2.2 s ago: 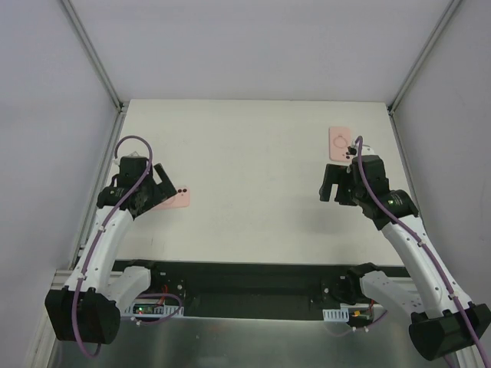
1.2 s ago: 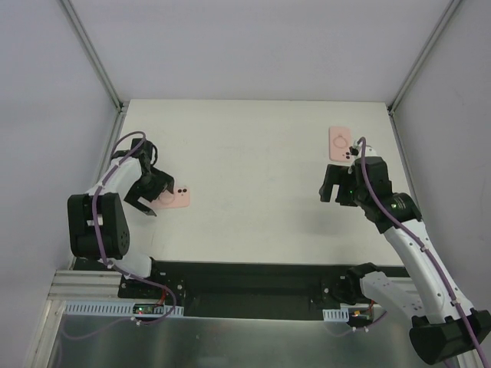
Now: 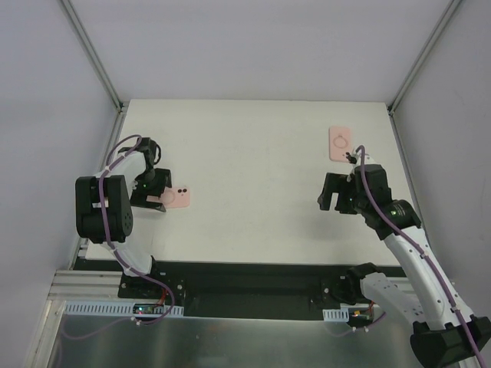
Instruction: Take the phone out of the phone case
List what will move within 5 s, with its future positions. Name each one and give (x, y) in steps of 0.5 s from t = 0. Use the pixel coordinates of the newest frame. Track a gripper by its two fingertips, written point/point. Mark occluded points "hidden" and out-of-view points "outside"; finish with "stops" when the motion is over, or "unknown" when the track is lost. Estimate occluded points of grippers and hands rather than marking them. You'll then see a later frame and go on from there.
smartphone with black screen: (172, 198) (172, 198) (182, 201) (217, 205) (249, 208) (258, 207) (263, 206) (265, 201) (270, 191) (276, 181) (270, 179)
pink phone case: (172, 198) (172, 198) (182, 201) (217, 205) (249, 208) (258, 207) (263, 206) (265, 201) (270, 191) (276, 181) (270, 179)
robot's left gripper: (164, 211)/(170, 188) (166, 212)/(170, 189) (170, 208)/(174, 192) (210, 206)/(225, 195) (240, 209)/(259, 204) (251, 208)/(270, 203) (258, 207)/(276, 201) (260, 204)/(279, 197) (248, 185)/(271, 175) (226, 175)/(251, 182) (231, 170)/(248, 193)
robot's right gripper: (320, 199)/(347, 201) (321, 205)/(347, 208) (321, 206)/(348, 209) (311, 204)/(334, 210) (301, 208)/(323, 216) (286, 211)/(304, 220) (273, 209)/(286, 216) (270, 207)/(274, 209) (274, 206)/(275, 207) (280, 187)/(281, 189) (276, 180)/(277, 182)

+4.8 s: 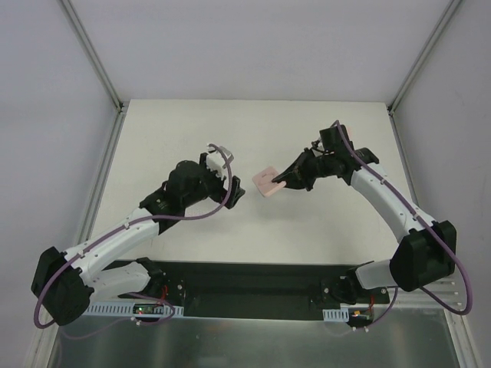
smartphone with black screen: (269, 182) (271, 174) (271, 174) (268, 169) (268, 166) (261, 168) (251, 160) (247, 171) (255, 173) (254, 163) (254, 162)
pink phone case: (269, 182) (271, 174) (271, 174) (268, 169) (268, 166) (261, 168) (251, 160) (247, 171) (255, 173) (254, 163) (254, 162)
robot's left gripper: (225, 174)/(245, 190) (241, 171)/(252, 198) (250, 171)/(256, 198) (260, 165)/(264, 187) (262, 164)/(263, 166) (257, 167)/(258, 170) (248, 161)/(250, 163) (248, 178)/(250, 179) (254, 181)/(256, 180) (256, 170)/(257, 170) (257, 168)/(257, 167)
robot's right gripper: (275, 182)/(276, 184) (276, 174)/(277, 176) (277, 174)/(277, 176) (273, 168)/(274, 171) (271, 166)/(272, 169) (271, 151)/(276, 166) (286, 151)/(299, 170) (313, 198)/(335, 201) (289, 198)/(301, 203) (269, 186)/(274, 192) (263, 178)/(264, 181)

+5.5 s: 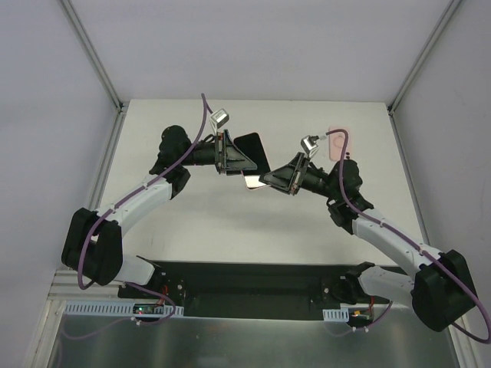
robot's left gripper: (256, 168)/(256, 165) (256, 161)/(254, 154) (262, 161)/(261, 156) (261, 159)/(261, 158) (261, 158)/(261, 157) (260, 162)/(261, 161) stops
robot's right gripper: (260, 177)/(260, 178) (261, 182)/(261, 182) (258, 184)/(258, 184) (257, 183)/(257, 184) (285, 178)/(305, 183) (275, 189)/(299, 192) (271, 190)/(295, 192) (271, 188)/(296, 191) (267, 187)/(293, 191) (262, 186)/(287, 191) (280, 183)/(302, 191)

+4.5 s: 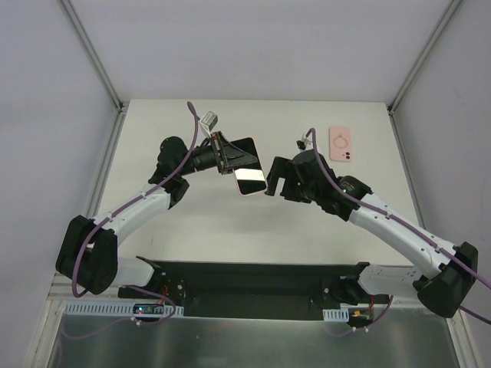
smartphone with black screen: (249, 166) (249, 168) (249, 169) (249, 169) (247, 167) (245, 166) (239, 160) (232, 147) (227, 153) (226, 156) (257, 153)
pink phone case: (249, 166) (249, 168) (249, 169) (249, 169) (247, 167) (245, 166) (239, 160) (232, 148) (227, 153) (226, 156) (259, 155)
robot's left gripper: (257, 160)/(257, 158) (257, 161)/(257, 160) (258, 162)/(258, 161) (258, 161)/(258, 160) (256, 160)/(256, 159) (255, 159)/(255, 157) (253, 155)/(252, 154) (245, 142)/(245, 141) (240, 147)/(240, 146) (237, 151)/(237, 149) (250, 181)/(254, 174)
robot's right gripper: (262, 187)/(287, 191) (280, 184)/(301, 191) (274, 182)/(294, 187) (270, 187)/(291, 190) (267, 186)/(288, 190) (261, 186)/(282, 190) (247, 184)/(261, 190) (235, 169)/(240, 177) (233, 171)/(236, 178) (232, 174)/(233, 174) (256, 167)/(257, 168)

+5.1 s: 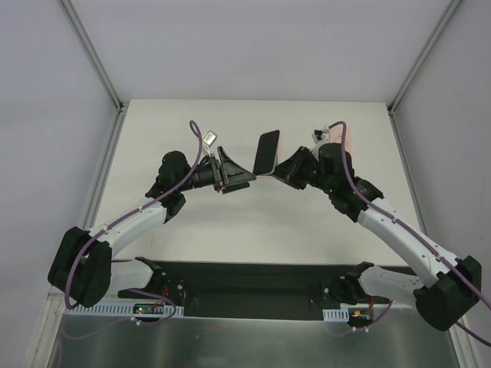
smartphone with black screen: (266, 153) (294, 193) (296, 211) (292, 210) (291, 209) (286, 208) (284, 208) (282, 207) (278, 204) (259, 207) (257, 212)
pink phone case: (269, 154) (296, 193) (299, 211) (295, 209) (294, 208) (289, 208) (287, 207) (286, 206) (282, 204) (263, 206) (263, 210)
robot's left gripper: (250, 183)/(255, 175) (249, 185)/(255, 177) (250, 188)/(256, 179) (250, 189)/(256, 181) (250, 189)/(256, 181) (249, 190)/(255, 182) (249, 190)/(255, 182) (249, 191)/(255, 183) (248, 194)/(255, 186) (255, 207)/(263, 199) (243, 207)/(253, 199)
robot's right gripper: (269, 170)/(270, 171) (306, 205)/(308, 205) (307, 227)/(309, 227) (301, 224)/(303, 223) (302, 224)/(304, 223) (293, 222)/(296, 222) (293, 222)/(296, 221) (293, 222)/(295, 222) (286, 221)/(288, 221) (259, 222)/(261, 222) (262, 226)/(264, 225)

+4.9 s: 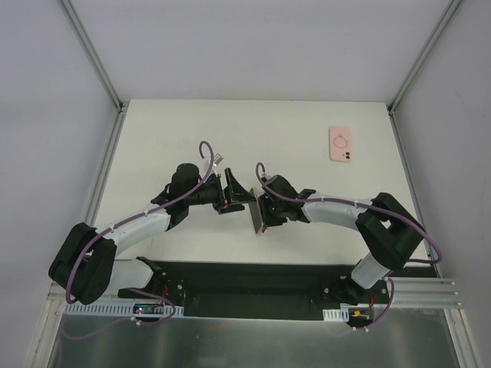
smartphone with black screen: (256, 211) (262, 215) (263, 215) (263, 215) (264, 216) (260, 217) (255, 220) (245, 209) (233, 188) (228, 170) (226, 159)
pink phone case: (262, 209) (268, 212) (269, 213) (270, 213) (271, 213) (271, 213) (276, 211) (301, 203) (336, 197) (347, 206) (348, 211)
robot's left gripper: (245, 207)/(256, 199) (244, 214)/(258, 204) (249, 218)/(264, 208) (250, 216)/(265, 205) (253, 215)/(267, 206) (255, 212)/(262, 208) (255, 216)/(257, 216) (245, 206)/(246, 205) (234, 178)/(236, 178) (227, 163)/(228, 164) (228, 147)/(233, 149)
robot's right gripper: (260, 225)/(262, 225) (269, 227)/(271, 227) (271, 227)/(273, 227) (272, 228)/(274, 227) (273, 228)/(274, 228) (272, 228)/(274, 228) (274, 228)/(276, 228) (299, 215)/(301, 216) (328, 211)/(329, 212) (339, 206)/(358, 223) (350, 209)/(371, 227)

